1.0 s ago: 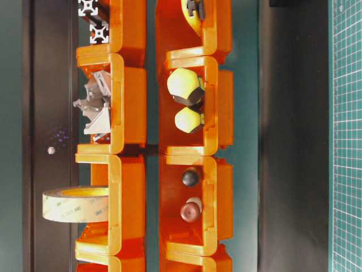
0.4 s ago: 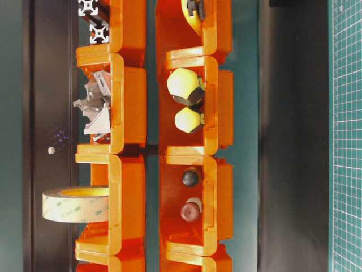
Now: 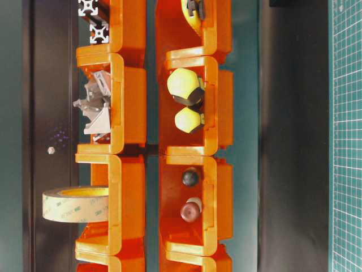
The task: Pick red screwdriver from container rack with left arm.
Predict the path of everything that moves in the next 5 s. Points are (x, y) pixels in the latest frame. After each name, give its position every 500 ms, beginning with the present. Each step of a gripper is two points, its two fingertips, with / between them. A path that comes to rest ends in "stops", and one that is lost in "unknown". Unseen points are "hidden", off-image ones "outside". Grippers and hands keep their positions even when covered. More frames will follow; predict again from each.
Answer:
red and white screwdriver: (192, 209) (192, 209) (192, 209) (192, 209) (192, 209) (192, 209) (192, 209) (191, 208) (188, 207) (140, 212) (80, 224)
black robot gripper: outside (52, 252)/(61, 263) (115, 228)/(120, 241) (131, 217)/(152, 228) (148, 207)/(185, 215) (164, 196)/(217, 202) (170, 201)/(220, 205) (174, 204)/(217, 207) (179, 204)/(200, 207) (117, 215)/(133, 217) (37, 228)/(59, 230)

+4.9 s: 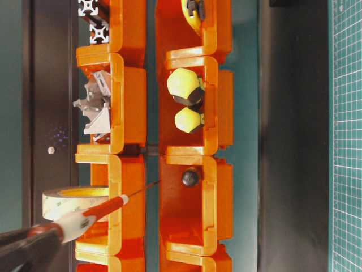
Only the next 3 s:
red and white screwdriver: (84, 220) (73, 235) (258, 194) (277, 164) (304, 144) (355, 123) (357, 106)
black robot gripper: (37, 228)/(59, 230) outside (223, 216)/(261, 237) (244, 177)/(273, 190) (256, 159)/(291, 173) (228, 156)/(286, 179) (129, 185)/(159, 214)

